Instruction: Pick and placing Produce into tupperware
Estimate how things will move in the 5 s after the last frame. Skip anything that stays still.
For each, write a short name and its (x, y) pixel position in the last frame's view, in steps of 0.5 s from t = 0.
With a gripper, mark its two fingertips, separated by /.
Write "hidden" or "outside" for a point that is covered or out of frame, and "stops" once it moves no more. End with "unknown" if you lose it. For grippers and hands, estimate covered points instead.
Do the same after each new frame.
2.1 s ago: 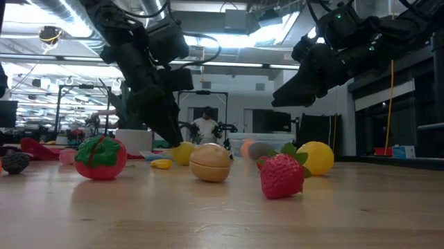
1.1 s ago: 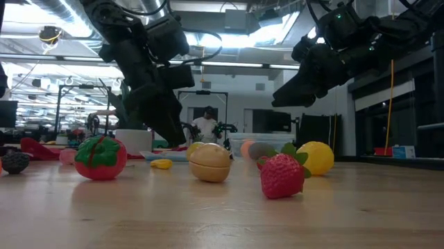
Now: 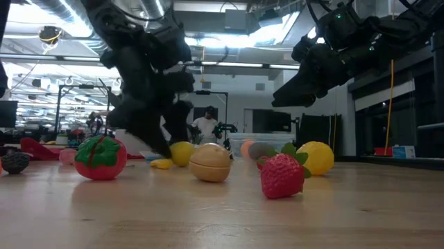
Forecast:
yellow toy lemon half: (182, 154) (178, 154) (177, 154) (177, 154) (176, 154) (191, 107) (192, 88) (196, 77) (198, 74) (200, 71) (200, 69)
long yellow plastic toy: (161, 164) (143, 165) stops
robot's left gripper: (186, 151)/(168, 158) (192, 156)/(180, 163) (187, 160)/(175, 165) (180, 163)/(171, 166) (179, 162)/(172, 166) (198, 117)/(193, 113) (198, 103)/(193, 96) (206, 88)/(200, 79) (209, 82)/(203, 71) stops
robot's right gripper: (274, 97)/(272, 105) (273, 97)/(272, 105) (273, 97)/(272, 105) (273, 97)/(272, 105) (274, 97)/(272, 105) (272, 89)/(266, 92) (265, 73)/(260, 74) (265, 63)/(254, 62) (244, 58)/(233, 52) (213, 64)/(206, 55) (202, 78)/(193, 64)

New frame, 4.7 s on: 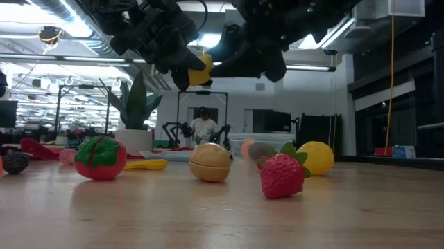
yellow toy lemon half: (199, 71) (200, 68) (203, 64) (203, 64) (203, 64) (203, 64) (204, 65) (205, 66) (226, 59) (263, 50) (293, 55)
robot's left gripper: (210, 81)/(203, 69) (210, 80)/(203, 67) (212, 73)/(205, 59) (212, 73)/(205, 58) (213, 75)/(206, 60) (212, 81)/(203, 66) (198, 85)/(187, 68) (185, 85)/(173, 71) (186, 88)/(174, 76) (194, 77)/(184, 67) (200, 66)/(191, 56)
robot's right gripper: (210, 75)/(201, 62) (201, 76)/(192, 61) (203, 78)/(193, 64) (200, 73)/(194, 64) (199, 72)/(195, 65) (200, 73)/(196, 67) (199, 70)/(195, 65) (199, 72)/(199, 71) (219, 64)/(220, 66) (255, 47)/(255, 51) (287, 55)/(285, 60)

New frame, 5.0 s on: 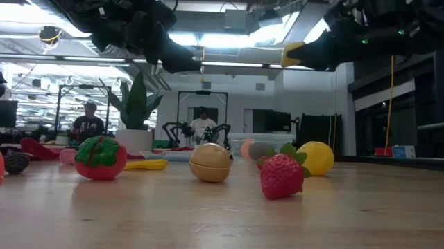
yellow toy lemon half: (293, 55) (304, 64) (305, 67) (300, 70) (294, 73) (278, 80) (265, 87) (259, 95) (256, 105) (253, 116) (250, 122)
robot's left gripper: (200, 66)/(191, 56) (199, 64)/(192, 55) (198, 65)/(191, 57) (198, 66)/(191, 58) (198, 66)/(191, 58) (196, 71)/(189, 63) stops
robot's right gripper: (287, 55)/(285, 60) (295, 65)/(295, 69) (295, 69)/(297, 73) (297, 77)/(302, 80) (287, 78)/(293, 80) (270, 82)/(276, 86) (254, 85)/(260, 89) (251, 101)/(257, 105) (245, 121)/(250, 125) (244, 125)/(249, 128) (244, 125)/(250, 129)

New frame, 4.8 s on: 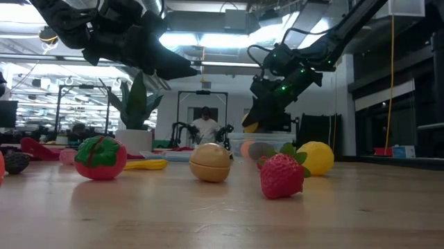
yellow toy lemon half: (250, 122) (249, 121) (247, 121) (246, 126) (243, 133) (245, 143) (248, 151) (247, 151) (245, 151) stops
robot's left gripper: (196, 72)/(189, 65) (196, 72)/(189, 65) (196, 72)/(189, 65) (196, 72)/(189, 65) (194, 79)/(188, 72) (194, 79)/(188, 73) (194, 79)/(188, 73) (183, 91)/(180, 86) (147, 90)/(145, 86) (94, 119)/(88, 117) (76, 125)/(70, 125)
robot's right gripper: (244, 125)/(249, 129) (243, 124)/(248, 128) (239, 117)/(244, 121) (237, 131)/(243, 135) (237, 134)/(243, 138) (237, 134)/(245, 139) (232, 125)/(239, 129) (226, 116)/(233, 120) (239, 92)/(243, 98) (258, 76)/(257, 83) (258, 78)/(257, 86)

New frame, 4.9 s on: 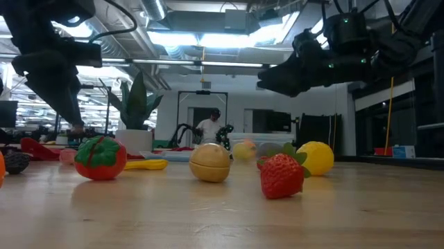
small pink toy fruit: (68, 157) (68, 157) (68, 157) (68, 157) (68, 157) (72, 153) (78, 149) (83, 144) (129, 115) (185, 79) (212, 63)
robot's left gripper: (79, 123)/(73, 123) (70, 131)/(60, 132) (69, 142)/(57, 148) (71, 156)/(59, 166) (70, 159)/(60, 167) (70, 161)/(65, 165) (83, 160)/(81, 162) (85, 160)/(84, 160) (149, 110)/(149, 110) (201, 73)/(201, 73) (218, 71)/(218, 71)
robot's right gripper: (258, 77)/(257, 85) (258, 80)/(257, 88) (258, 81)/(257, 88) (259, 87)/(258, 94) (259, 87)/(258, 94) (259, 87)/(258, 94) (259, 87)/(258, 94) (260, 87)/(258, 94) (258, 78)/(257, 85) (259, 72)/(256, 81) (251, 49)/(246, 58)

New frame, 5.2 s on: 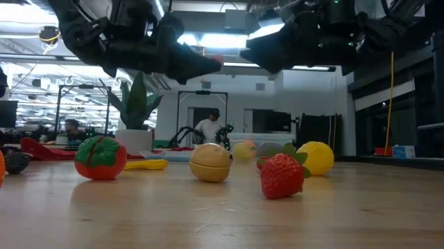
small pink toy fruit: (214, 63) (215, 60) (216, 59) (216, 59) (215, 59) (215, 60) (216, 60) (217, 60) (220, 61) (226, 64) (240, 76)
robot's left gripper: (219, 67)/(219, 66) (220, 62)/(220, 62) (220, 62)/(220, 61) (220, 62)/(220, 62) (220, 63)/(219, 63) (220, 63)/(220, 63) (219, 64)/(219, 64) (220, 65)/(219, 63) (219, 70)/(219, 67) (211, 67)/(211, 65) (201, 64)/(201, 63)
robot's right gripper: (245, 44)/(240, 54) (216, 47)/(214, 56) (212, 52)/(210, 59) (211, 55)/(211, 59) (211, 49)/(210, 55) (211, 53)/(210, 58) (211, 53)/(211, 57) (211, 54)/(211, 56) (212, 49)/(212, 51) (219, 57)/(218, 59) (240, 70)/(240, 71)

